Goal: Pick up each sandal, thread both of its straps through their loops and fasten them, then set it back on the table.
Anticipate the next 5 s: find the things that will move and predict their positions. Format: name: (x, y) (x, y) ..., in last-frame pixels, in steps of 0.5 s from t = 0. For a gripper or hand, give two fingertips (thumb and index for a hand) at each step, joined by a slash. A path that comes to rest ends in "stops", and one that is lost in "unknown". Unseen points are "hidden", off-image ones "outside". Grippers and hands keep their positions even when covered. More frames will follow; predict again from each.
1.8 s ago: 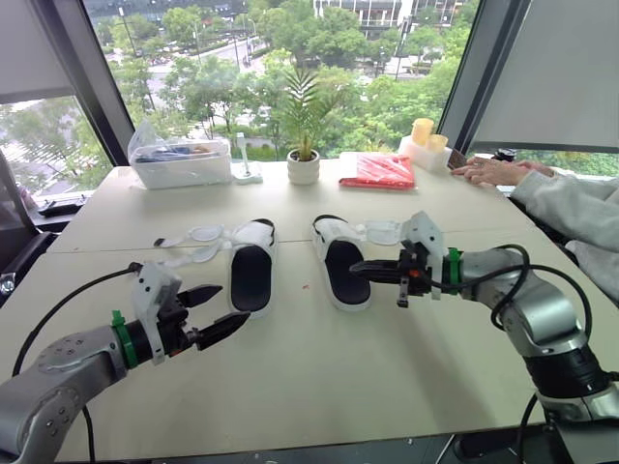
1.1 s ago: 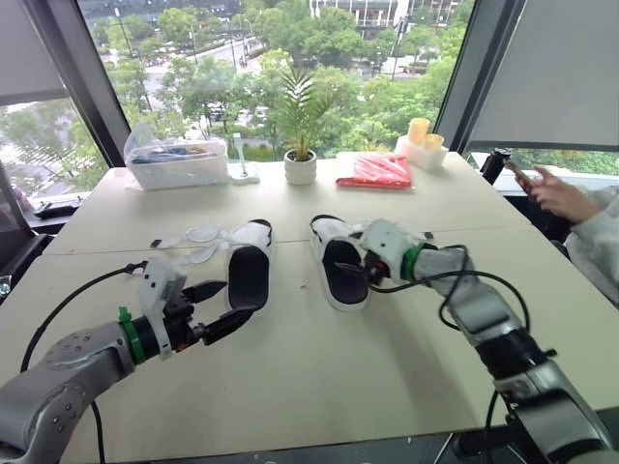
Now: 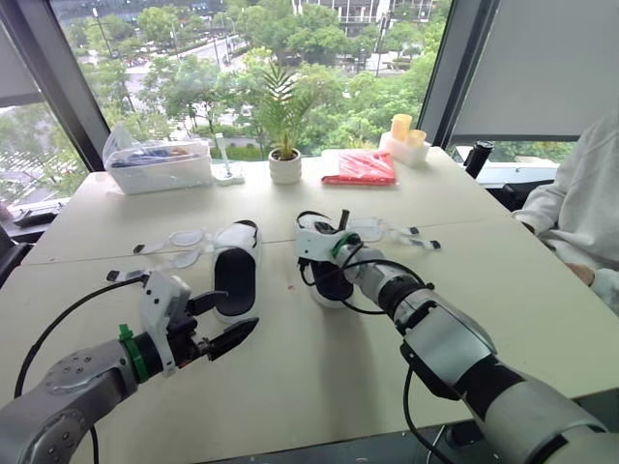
white sandal with black insole: (325, 259) (335, 251) (343, 322) (339, 324) (339, 324) (336, 326) (336, 326) stops
left gripper: (228, 294)/(259, 318) (232, 289)/(261, 313) (243, 288)/(271, 314) (245, 297)/(272, 326) (250, 304)/(273, 333) (268, 324)/(274, 331) (290, 331)/(290, 338) (296, 331)/(296, 338) stops
right gripper: (315, 226)/(318, 238) (311, 226)/(317, 237) (318, 320)/(323, 324) (313, 317)/(320, 323) (330, 303)/(345, 319) (374, 270)/(391, 292) (361, 263)/(371, 233) (330, 272)/(336, 261) (304, 252)/(310, 254) (298, 224)/(303, 228) (301, 206)/(304, 209)
hand on the left: (571, 266)/(564, 265) (585, 272)/(578, 274) outside outside outside outside outside outside outside outside outside

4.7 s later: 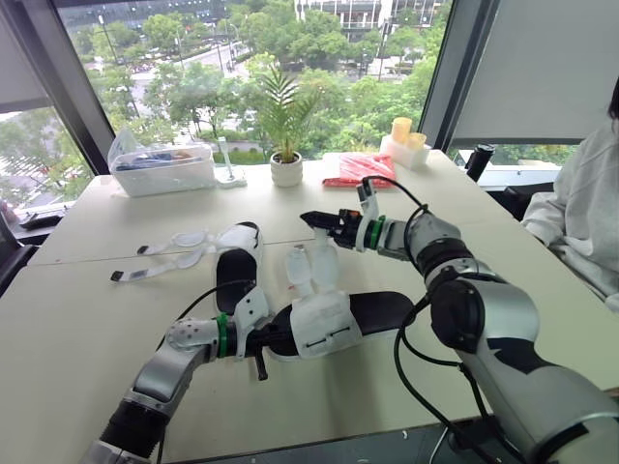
white sandal with black insole: (341, 325) (343, 323) (350, 325) (355, 325) (358, 326) stops
left gripper: (298, 331)/(298, 337) (300, 332)/(300, 339) (304, 334)/(304, 341) (306, 336)/(306, 342) (308, 337)/(308, 344) stops
right gripper: (300, 216)/(304, 219) (308, 231)/(313, 239) (336, 332)/(347, 360) (339, 364)/(348, 388) (335, 379)/(342, 393) (332, 394)/(335, 397) (336, 289)/(339, 292) (350, 305)/(353, 308) (349, 305)/(352, 308) (340, 310)/(343, 313) (340, 304)/(343, 307)

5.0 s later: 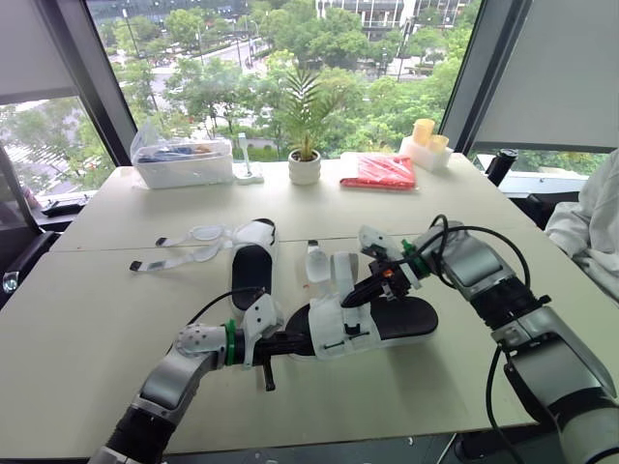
white sandal with black insole: (361, 327) (363, 328) (365, 330) (367, 331) (368, 331) (370, 333) (372, 336) (374, 336) (374, 336) (372, 333) (370, 330)
right gripper: (340, 304)/(343, 307) (343, 310)/(346, 313) (345, 313)/(347, 316) (348, 316)/(350, 319) (351, 322)/(354, 325) (352, 331)/(355, 334) (353, 341)/(356, 344) (369, 351)/(370, 368) (397, 361)/(395, 401) (386, 374)/(385, 402) (375, 387)/(376, 402)

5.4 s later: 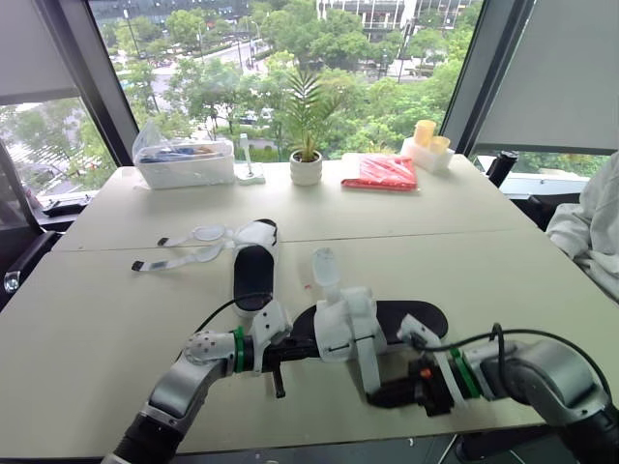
right gripper: (367, 398)/(368, 402) (404, 451)/(407, 456) (402, 381)/(405, 386) (374, 311)/(377, 316) (352, 288)/(355, 292) (362, 277)/(356, 295) (349, 289)/(348, 296) (344, 287)/(347, 290) (344, 261)/(346, 265) (346, 236)/(347, 241) (333, 233)/(334, 239)

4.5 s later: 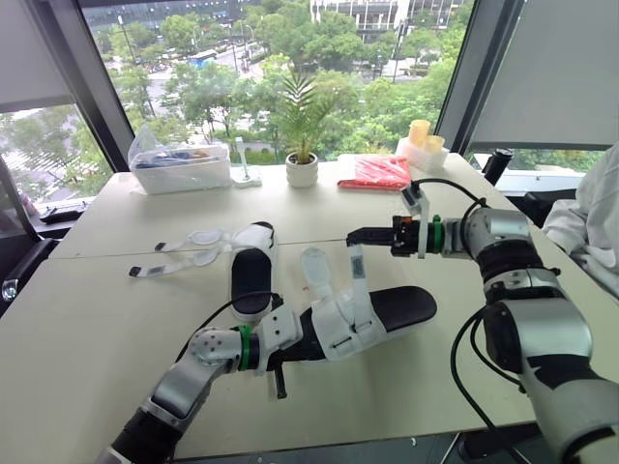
white sandal with black insole: (365, 324) (361, 322) (356, 319) (356, 319) (355, 320) (356, 322) (357, 325) (358, 327) (353, 324) (333, 315) (340, 316)
right gripper: (346, 236)/(347, 241) (333, 233)/(334, 239) (318, 238)/(319, 243) (315, 251)/(317, 256) (320, 259)/(322, 264) (324, 260)/(329, 261) (328, 261)/(336, 258) (328, 268)/(336, 263) (305, 291)/(309, 293) (285, 284)/(289, 287) (326, 276)/(330, 279)

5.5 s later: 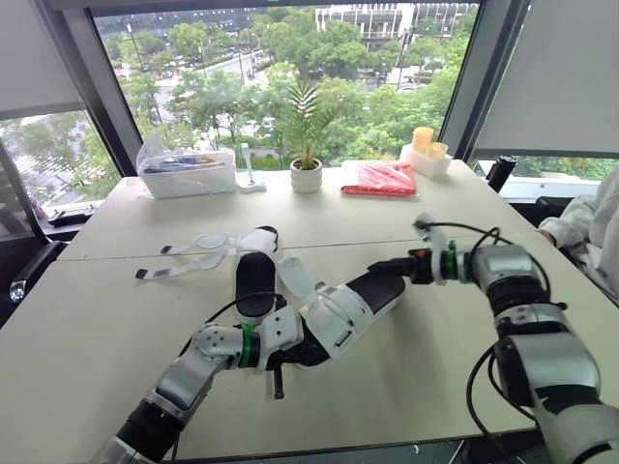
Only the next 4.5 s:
white sandal with black insole: (346, 318) (345, 318) (354, 321) (372, 333) stops
dark smartphone: hidden hidden hidden hidden (545, 223) (544, 216) (543, 206) (544, 199) (548, 200) (550, 202)
left gripper: (322, 348)/(322, 355) (320, 347)/(320, 354) (322, 341)/(322, 348) (324, 324)/(324, 332) stops
right gripper: (368, 268)/(371, 272) (371, 293)/(375, 300) (379, 315)/(382, 324) (382, 322)/(383, 331) (375, 260)/(366, 275) (351, 246)/(345, 259) (324, 243)/(324, 253) (306, 247)/(311, 253) (327, 274)/(331, 277) (334, 328)/(337, 331)
hand on the left: (541, 231)/(538, 234) (538, 229)/(536, 232) (543, 230)/(539, 234) (548, 225)/(542, 230) (546, 208)/(543, 217) (548, 199)/(540, 211) (551, 192)/(535, 206) (554, 187)/(532, 202) (561, 188)/(538, 204) (563, 189)/(540, 206)

